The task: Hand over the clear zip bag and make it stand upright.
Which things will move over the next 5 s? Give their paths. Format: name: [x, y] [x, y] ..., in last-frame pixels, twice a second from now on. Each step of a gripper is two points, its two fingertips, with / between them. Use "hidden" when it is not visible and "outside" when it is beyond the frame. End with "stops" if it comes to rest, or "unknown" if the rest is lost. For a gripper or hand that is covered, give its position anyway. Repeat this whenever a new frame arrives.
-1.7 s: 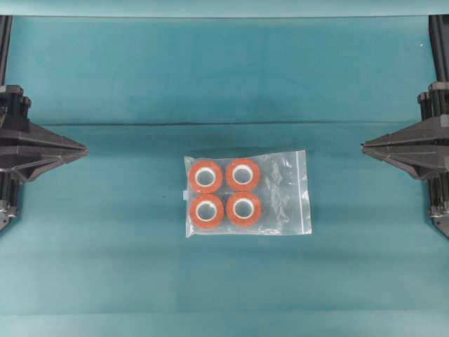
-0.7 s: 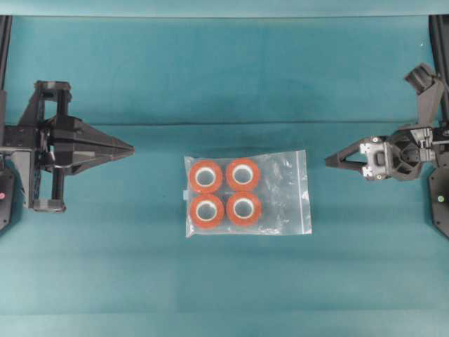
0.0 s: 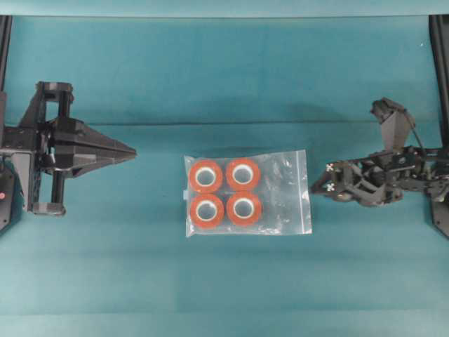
clear zip bag with orange tape rolls: [248, 194] [248, 194] [248, 194] [247, 194] [243, 193] [236, 192] [235, 187] [234, 181] [234, 171] [238, 163] [238, 169]
robot's left gripper: [135, 152]/[135, 152] [137, 154]/[137, 154] [137, 154]/[137, 154] [137, 154]/[137, 154] [136, 157]/[136, 157] [134, 154]/[134, 154] [135, 151]/[135, 151] [135, 143]/[135, 150] [135, 118]/[134, 172] [131, 123]/[131, 177] [131, 124]/[131, 177]
robot's right gripper: [309, 187]/[329, 192] [287, 186]/[314, 193] [271, 187]/[298, 194] [275, 190]/[292, 194] [280, 190]/[282, 190] [263, 185]/[265, 185] [260, 167]/[262, 167] [250, 162]/[253, 161] [236, 154]/[238, 152] [235, 154]/[236, 151] [239, 155]/[239, 151]

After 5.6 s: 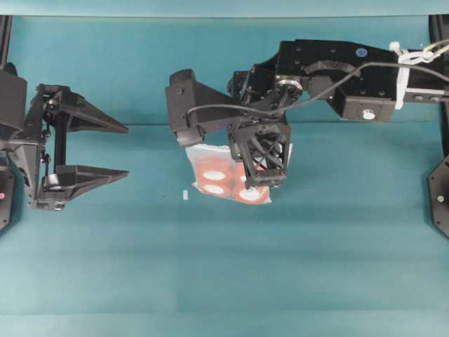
robot's left gripper: [132, 124]/[131, 177] [132, 125]/[132, 178] [132, 125]/[132, 178] [135, 140]/[135, 189] [170, 155]/[171, 202] [199, 166]/[203, 211] [228, 164]/[234, 206] [232, 179]/[233, 190] [230, 182]/[231, 193] stops
robot's right gripper: [236, 157]/[235, 153] [235, 156]/[234, 152] [236, 160]/[235, 157] [238, 166]/[237, 163] [236, 166]/[235, 162] [236, 165]/[235, 162] [237, 165]/[236, 161] [239, 165]/[238, 162] [238, 165]/[237, 162] [240, 185]/[234, 146] [249, 179]/[247, 131]

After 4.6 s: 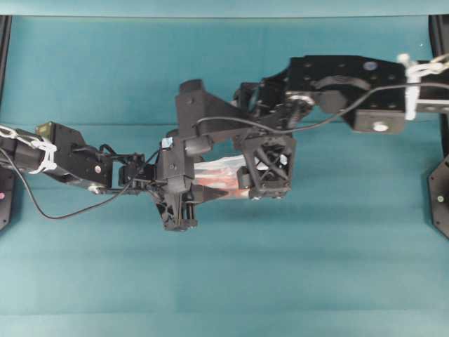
robot's right gripper: [242, 189]/[235, 141] [254, 178]/[252, 129] [271, 175]/[270, 126] [285, 174]/[285, 124] [289, 174]/[289, 124] [289, 174]/[289, 124] [288, 174]/[288, 123] stops

